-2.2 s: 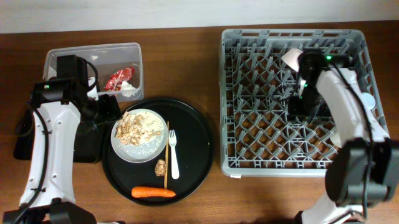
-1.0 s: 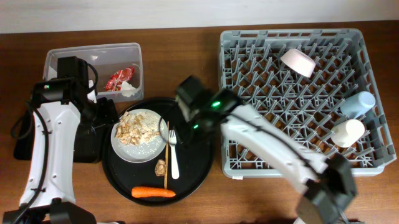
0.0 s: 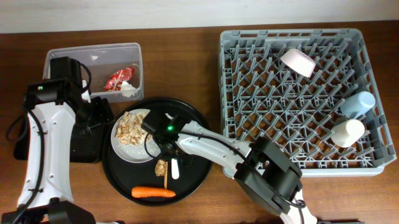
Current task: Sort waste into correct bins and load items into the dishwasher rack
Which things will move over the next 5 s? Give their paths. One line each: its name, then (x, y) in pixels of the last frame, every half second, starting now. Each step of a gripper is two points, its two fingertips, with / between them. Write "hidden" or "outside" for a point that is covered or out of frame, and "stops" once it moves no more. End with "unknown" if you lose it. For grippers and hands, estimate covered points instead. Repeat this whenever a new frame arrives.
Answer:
white plastic fork: (174, 154) (174, 154) (180, 154) (203, 140) (225, 125) (234, 126) (234, 134) stops
robot's right gripper: (172, 154)/(187, 150) (172, 154)/(186, 151) (179, 153)/(183, 152) (181, 153)/(184, 152) (216, 119)/(218, 118) (229, 121)/(240, 121) (229, 112)/(244, 111) (175, 143)/(190, 140) (167, 156)/(182, 154) (162, 160)/(176, 158) (168, 160)/(177, 158)

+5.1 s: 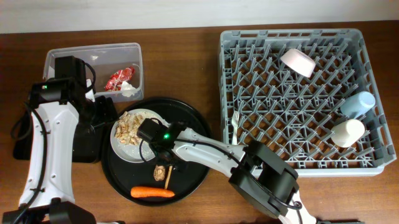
wooden chopstick: (173, 156) (176, 157) (191, 144) (219, 128) (230, 128) stops
light grey plate: (140, 136) (137, 138) (136, 139) (136, 139) (136, 139) (136, 139) (136, 139) (136, 139) (136, 139) (134, 139) (131, 138)
rice and peanut shell scraps: (137, 129) (133, 132) (133, 134) (133, 134) (133, 134) (133, 134) (133, 134) (133, 134) (133, 134) (130, 134) (127, 133)
brown walnut-like lump: (159, 172) (162, 171) (164, 170) (164, 170) (164, 170) (164, 170) (164, 170) (164, 170) (164, 170) (165, 169) (167, 168)
orange carrot: (153, 192) (158, 194) (162, 194) (162, 194) (162, 194) (162, 194) (162, 194) (162, 194) (162, 194) (165, 192) (168, 191)
robot's left gripper: (90, 128)/(115, 118) (90, 128)/(115, 118) (90, 128)/(115, 118) (91, 128)/(116, 118) (91, 129)/(116, 119) (109, 124)/(134, 117) (153, 134)/(176, 135) (160, 143)/(181, 146) (162, 147)/(172, 149) (161, 145)/(161, 145) (158, 143)/(158, 143)
robot's right gripper: (171, 159)/(177, 158) (175, 155)/(177, 155) (192, 140)/(193, 140) (239, 118)/(240, 118) (229, 121)/(242, 120) (258, 116)/(287, 116) (278, 126)/(308, 126) (278, 128)/(306, 128) stops

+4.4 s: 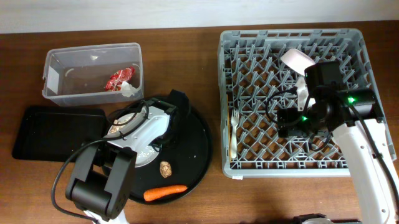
light grey plate: (135, 139) (131, 138) (125, 129) (96, 127) (84, 126) (80, 124) (77, 118) (73, 108) (70, 104) (71, 103) (78, 103)
rice and peanut shell scraps: (131, 134) (128, 133) (121, 125) (91, 123) (77, 128) (75, 132) (73, 135) (75, 133) stops
robot's left gripper: (162, 145)/(162, 145) (158, 145)/(158, 145) (155, 134)/(155, 134) (127, 124)/(127, 124) (113, 117)/(113, 117) (105, 113)/(105, 113) (93, 107)/(93, 107) (77, 100)/(77, 100) (76, 98)/(76, 98) (75, 97)/(75, 97) (84, 97)/(84, 97)

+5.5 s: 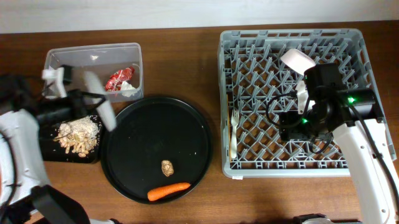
light grey plate: (100, 101) (130, 114) (160, 128) (164, 131) (165, 132) (165, 132) (167, 138) (206, 106) (257, 58) (264, 68) (266, 71)
brown walnut-like lump: (167, 168) (167, 168) (167, 168) (167, 168) (167, 168) (167, 168) (170, 174) (171, 177) stops
robot's left gripper: (106, 97)/(106, 97) (174, 122)/(174, 122) (184, 136)/(188, 138) (143, 118)/(163, 121) (77, 132)/(106, 118) stops
robot's right gripper: (280, 133)/(306, 133) (280, 133)/(306, 133) (280, 133)/(306, 133) (272, 131)/(298, 130) (189, 129)/(211, 118) (183, 133)/(200, 128) (191, 133)/(192, 133) (217, 96)/(217, 96) (310, 54)/(310, 54) (297, 67)/(297, 67) (247, 79)/(269, 73)

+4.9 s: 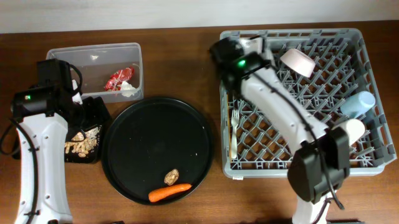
light grey plate: (265, 70) (270, 79) (265, 83) (255, 84) stops
brown walnut-like lump: (171, 177) (171, 177) (171, 177) (171, 177) (171, 177) (171, 177) (171, 177) (167, 172) (155, 154) hidden hidden
orange carrot: (169, 192) (169, 192) (169, 192) (169, 192) (169, 192) (169, 192) (171, 192) (175, 189) stops
robot's left gripper: (78, 131)/(107, 117) (78, 131)/(107, 117) (78, 131)/(107, 117) (77, 132)/(108, 117) (78, 133)/(109, 117) (139, 164)/(170, 162) (155, 178)/(184, 181) (167, 176)/(176, 177) (142, 141)/(148, 140) (73, 138)/(81, 131) (79, 141)/(92, 127)
robot's right gripper: (266, 73)/(274, 71) (282, 75)/(297, 76) (291, 85)/(293, 85) (264, 87)/(269, 87) (249, 111)/(261, 106) (282, 105)/(306, 105) stops

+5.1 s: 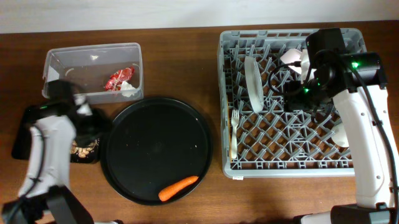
orange carrot: (178, 188) (178, 188) (178, 188) (176, 185) (173, 180) (171, 177) (141, 155) (78, 130) (41, 129) (37, 141) (37, 144)
robot's left gripper: (96, 137)/(112, 126) (157, 172)/(180, 179) (158, 187)/(181, 195) (161, 187)/(182, 194) (171, 180)/(177, 182) (172, 179)/(176, 180) (152, 138)/(157, 138) (79, 136)/(83, 133) (32, 130)/(36, 126) (32, 143)/(40, 134) (34, 133)/(44, 120)

